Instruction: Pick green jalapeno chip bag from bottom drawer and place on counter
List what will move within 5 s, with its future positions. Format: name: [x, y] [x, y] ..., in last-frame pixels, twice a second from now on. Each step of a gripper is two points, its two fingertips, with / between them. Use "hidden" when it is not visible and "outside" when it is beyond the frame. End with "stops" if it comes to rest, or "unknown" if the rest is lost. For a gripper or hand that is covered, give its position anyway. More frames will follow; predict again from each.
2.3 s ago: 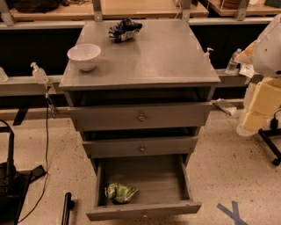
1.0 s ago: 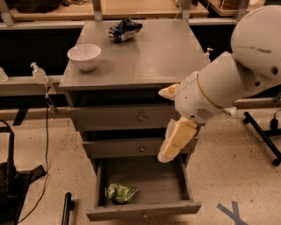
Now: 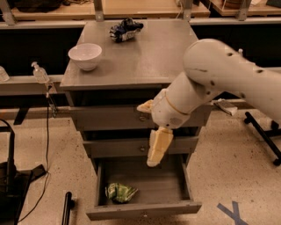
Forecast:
robot gripper with yellow fingers: [137, 108]/[151, 164] [125, 126]/[141, 179] [121, 137]/[133, 190] [122, 142]/[132, 191] [123, 148]/[130, 193] [123, 154]/[127, 194] [117, 159]/[120, 194] [118, 163]/[119, 196] [119, 166]/[119, 197] [120, 171]/[118, 197] [119, 179]/[118, 195]

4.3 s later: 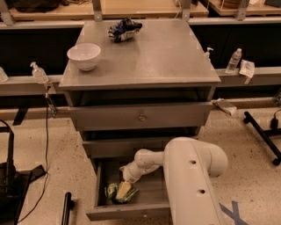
green jalapeno chip bag: [120, 193] [120, 193] [120, 193] [122, 189] [124, 185] [130, 180] [133, 178] [136, 173] [144, 163] [151, 155] [157, 144]
robot gripper with yellow fingers: [120, 168]/[118, 198] [119, 176]/[118, 196] [119, 185]/[118, 193] [122, 182]/[122, 189] [125, 179]/[126, 184] [132, 175]/[134, 179] [136, 172]/[138, 177] [139, 166]/[141, 172] [148, 155]/[151, 161] [157, 145]/[160, 153] [164, 134]/[168, 143]

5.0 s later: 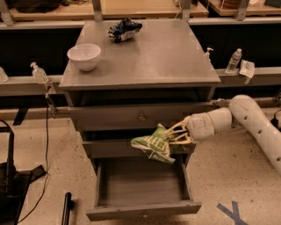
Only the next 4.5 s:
green jalapeno chip bag: [157, 144] [165, 100] [164, 73] [158, 54] [155, 45] [155, 44] [161, 47] [164, 54] [163, 58] [163, 58]
robot gripper with yellow fingers: [164, 134]/[168, 143] [170, 86]/[175, 96] [168, 57]/[174, 68] [164, 37]/[167, 49] [159, 29]/[162, 41] [158, 30]/[161, 39] [163, 34]/[164, 43] [164, 37]/[165, 49] [172, 24]/[172, 53] [185, 6]/[186, 54]

